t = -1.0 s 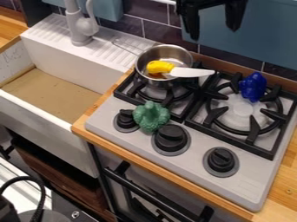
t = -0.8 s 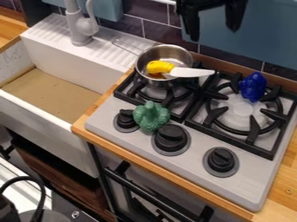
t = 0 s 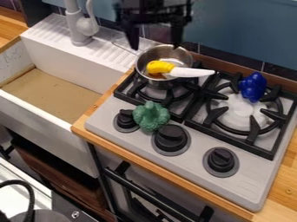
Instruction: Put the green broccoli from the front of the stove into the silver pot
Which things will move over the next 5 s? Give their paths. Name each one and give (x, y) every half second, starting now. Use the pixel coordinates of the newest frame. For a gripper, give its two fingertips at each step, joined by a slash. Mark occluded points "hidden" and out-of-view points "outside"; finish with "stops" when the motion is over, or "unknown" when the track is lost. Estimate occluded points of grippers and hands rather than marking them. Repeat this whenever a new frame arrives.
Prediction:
green broccoli: (151, 116) (151, 116) (151, 116) (151, 116) (151, 117) (152, 110) (160, 77) (163, 45) (168, 46) (175, 55) (178, 60)
silver pot: (163, 65) (163, 65) (163, 65) (163, 65) (163, 65) (163, 65) (163, 65) (163, 65) (166, 66) (168, 66) (170, 66)
toy knife with yellow handle: (178, 70) (178, 70) (178, 70) (178, 70) (178, 70) (178, 70) (178, 70) (178, 70) (177, 72) (175, 74) (174, 76)
black robot gripper: (135, 50)/(175, 48) (128, 77)/(167, 78) (124, 103)/(164, 105) (130, 108)/(166, 108) (140, 110)/(159, 110) (142, 103)/(159, 102) (150, 71)/(167, 68) (155, 39)/(170, 35) (161, 40)/(175, 36) (168, 49)/(182, 45) (168, 56)/(187, 50)

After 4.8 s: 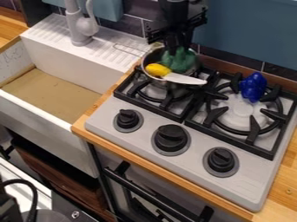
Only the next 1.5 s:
black robot gripper: (173, 55)/(186, 50) (161, 58)/(190, 51) (156, 49)/(191, 40) (171, 44)/(209, 38)

